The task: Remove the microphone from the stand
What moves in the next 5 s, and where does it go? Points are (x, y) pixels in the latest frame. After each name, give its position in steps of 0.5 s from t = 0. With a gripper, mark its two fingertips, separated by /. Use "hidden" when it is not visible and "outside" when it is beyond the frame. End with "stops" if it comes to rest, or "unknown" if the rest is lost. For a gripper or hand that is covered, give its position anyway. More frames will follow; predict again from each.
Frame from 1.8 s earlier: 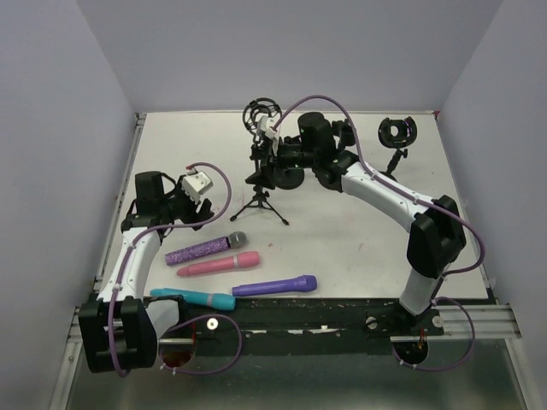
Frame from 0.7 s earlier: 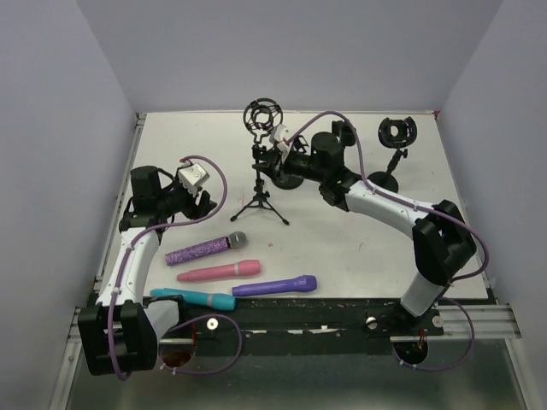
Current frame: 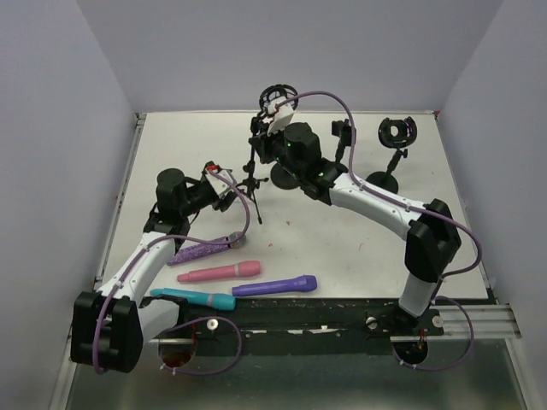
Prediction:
robot's left gripper: (232, 171)/(243, 188) (238, 169)/(249, 185) (238, 169)/(249, 184) (243, 164)/(249, 172) (246, 166)/(248, 169) (246, 168)/(246, 168) (245, 169)/(245, 169) (236, 176)/(239, 160) (220, 169)/(233, 187) (236, 162)/(243, 176) (239, 168)/(243, 175)
robot's right gripper: (252, 138)/(252, 138) (254, 141)/(254, 141) (251, 139)/(251, 139) (251, 140)/(251, 140) (250, 139)/(250, 139) (248, 140)/(248, 140) (246, 146)/(246, 146) (245, 151)/(245, 151) stops

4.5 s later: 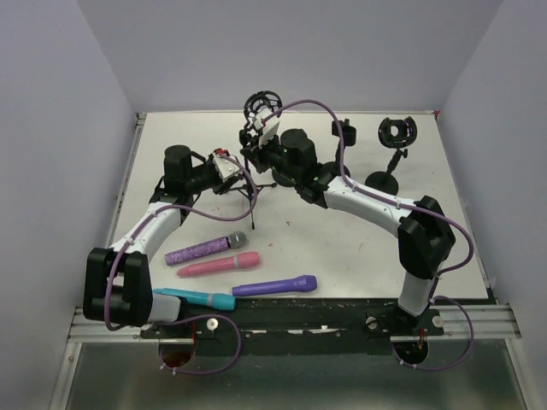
robot's left gripper: (236, 162)/(243, 176) (240, 168)/(243, 175) (238, 172)/(241, 177) (243, 172)/(246, 175) (252, 184)/(252, 181) (249, 169)/(253, 163) (236, 193)/(244, 202) (240, 170)/(246, 178) (242, 169)/(247, 178) (240, 172)/(247, 183) (245, 175)/(245, 175)

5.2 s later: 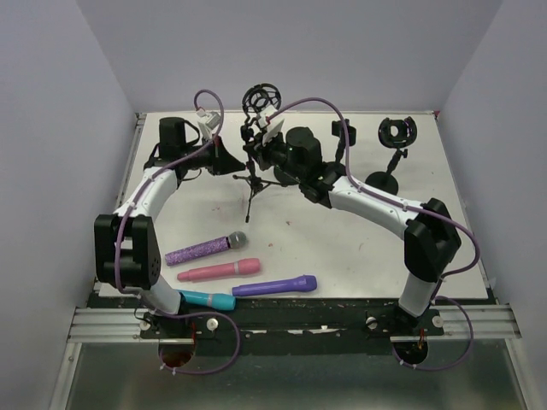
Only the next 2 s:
black tripod microphone stand: (256, 151) (251, 154) (240, 148) (240, 154) (239, 157)
robot's left gripper: (245, 166)/(245, 166) (243, 174)/(243, 160) (225, 172)/(234, 160) (207, 178)/(225, 173) (196, 178)/(219, 176)
robot's right gripper: (245, 146)/(245, 146) (243, 148)/(243, 148) (229, 141)/(229, 141) (223, 143)/(233, 133) (252, 165)/(274, 142)

